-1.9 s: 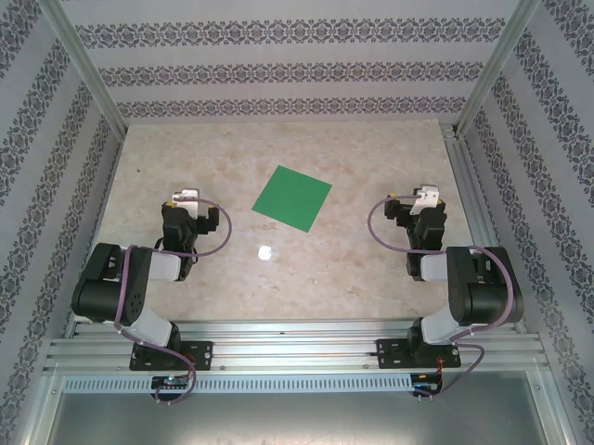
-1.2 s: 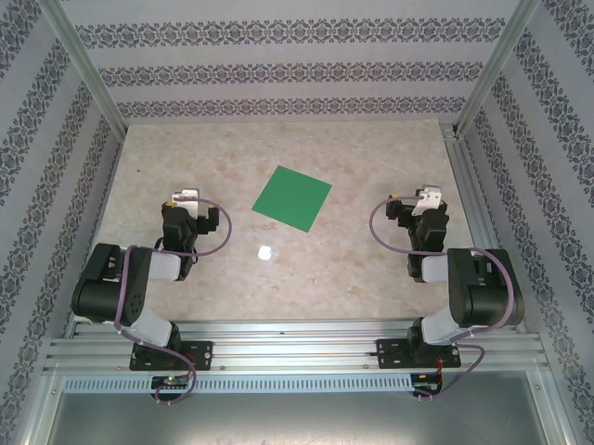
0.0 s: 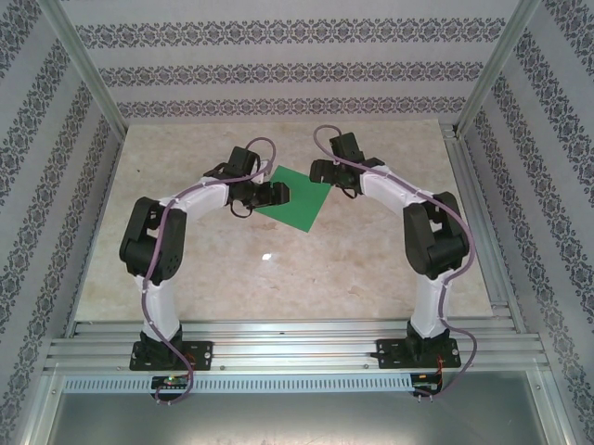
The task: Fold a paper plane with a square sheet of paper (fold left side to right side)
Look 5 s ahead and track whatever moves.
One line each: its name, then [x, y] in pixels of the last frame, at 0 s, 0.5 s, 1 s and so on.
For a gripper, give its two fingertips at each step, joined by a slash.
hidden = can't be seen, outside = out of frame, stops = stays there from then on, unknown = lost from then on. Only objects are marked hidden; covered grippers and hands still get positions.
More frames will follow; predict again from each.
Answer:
green square paper sheet: [292, 197] [294, 198] [295, 199] [293, 199] [315, 192] [339, 183] [325, 181] [313, 180] [315, 181] [308, 191] [300, 209]
robot's left gripper: [268, 203]/[287, 199] [272, 209]/[289, 205] [276, 211]/[292, 207] [277, 212]/[293, 207] [265, 200]/[285, 196] [246, 195]/[261, 187] [271, 181]/[276, 180] [279, 174]/[282, 177] [284, 180]/[284, 181] [276, 188]/[276, 188] [253, 238]/[253, 238]
robot's right gripper: [317, 173]/[344, 178] [312, 179]/[338, 184] [304, 182]/[329, 188] [303, 189]/[316, 192] [319, 182]/[323, 184] [339, 170]/[341, 171] [328, 169]/[328, 170] [322, 169]/[321, 170] [332, 168]/[331, 168] [358, 180]/[371, 187] [364, 230]/[382, 237]

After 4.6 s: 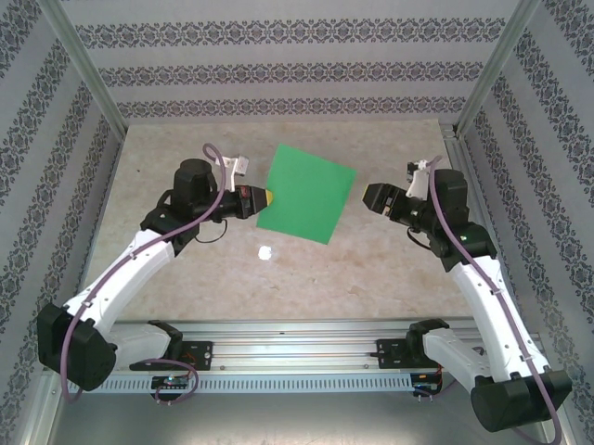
green square paper sheet: [306, 194] [298, 213] [290, 232] [283, 248] stops
robot's left gripper: [272, 197]/[272, 197] [252, 240]/[252, 240] [262, 240]/[262, 240] [268, 240]/[269, 241] [272, 242]/[272, 243] [272, 244]/[273, 244] [264, 233]/[284, 239] [252, 247]/[276, 249] [252, 250]/[280, 252] [253, 249]/[283, 253] [254, 250]/[284, 256]
robot's right gripper: [364, 192]/[381, 199] [362, 233]/[378, 241] [332, 217]/[340, 228] [286, 198]/[292, 208] [275, 207]/[281, 213] [279, 214]/[280, 215] [283, 215]/[283, 215] [288, 219]/[288, 219] [295, 225]/[295, 225] [297, 226]/[297, 226] [300, 229]/[300, 229]

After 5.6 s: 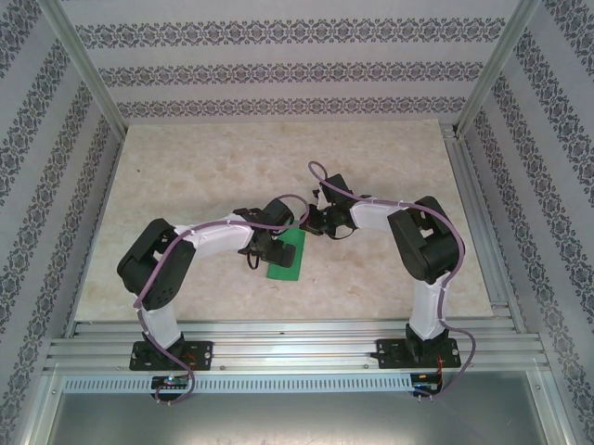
robot's left gripper: [255, 252]/[285, 260] [256, 252]/[285, 261] [255, 252]/[284, 261] [254, 252]/[283, 261] [255, 253]/[284, 262] [256, 253]/[284, 263] [257, 254]/[285, 263] [257, 254]/[285, 263] [258, 254]/[285, 263] [256, 254]/[286, 264] [267, 243]/[283, 241]

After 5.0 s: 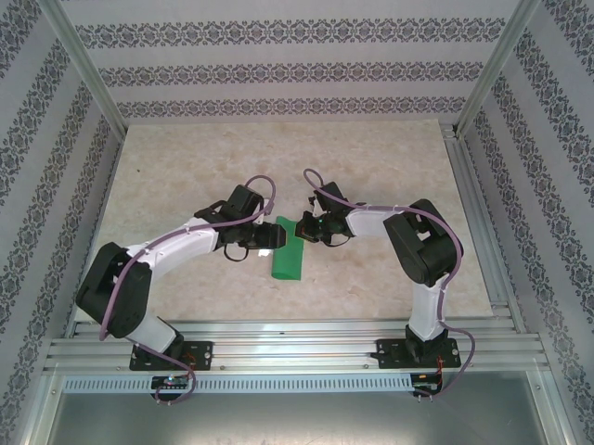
robot's left gripper: [268, 243]/[283, 241] [284, 246]/[292, 244] [284, 247]/[291, 246] [279, 250]/[286, 249] [279, 252]/[284, 252] [280, 252]/[284, 251] [280, 252]/[284, 251] [274, 251]/[284, 250] [272, 239]/[276, 238] [273, 260]/[275, 259] [273, 266]/[277, 265]
robot's right gripper: [296, 236]/[296, 236] [296, 237]/[296, 237] [296, 236]/[296, 236] [296, 236]/[296, 236] [295, 236]/[295, 236] [300, 224]/[300, 224] [290, 240]/[290, 240] stops

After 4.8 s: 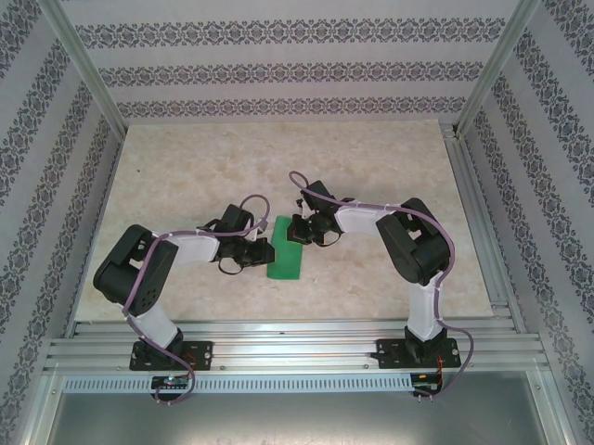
robot's left gripper: [273, 261]/[275, 260] [276, 276]/[280, 275] [276, 286]/[281, 286] [276, 261]/[278, 260] [279, 274]/[281, 273] stops
robot's right gripper: [289, 240]/[289, 240] [289, 240]/[289, 240] [289, 240]/[289, 240] [289, 240]/[289, 240] [289, 240]/[289, 240] [295, 229]/[301, 231] [304, 255]/[320, 244] [288, 275]/[303, 249] [283, 273]/[293, 251] [285, 277]/[295, 258] [283, 276]/[295, 258]

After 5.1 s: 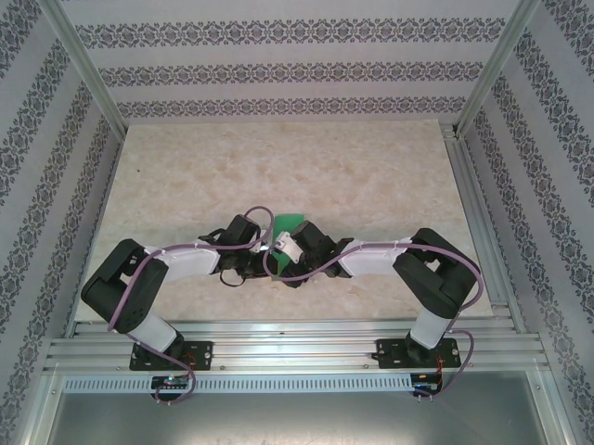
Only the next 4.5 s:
robot's left gripper: [273, 273]/[277, 272] [277, 252]/[278, 251] [281, 254]/[281, 254] [280, 243]/[282, 243] stops
robot's right gripper: [283, 276]/[295, 258] [282, 275]/[295, 258] [282, 275]/[295, 258] [279, 273]/[292, 257] [291, 253]/[306, 244] [286, 221]/[287, 221] [278, 228]/[279, 228] [283, 221]/[284, 222] [297, 206]/[299, 207] [278, 219]/[279, 220]

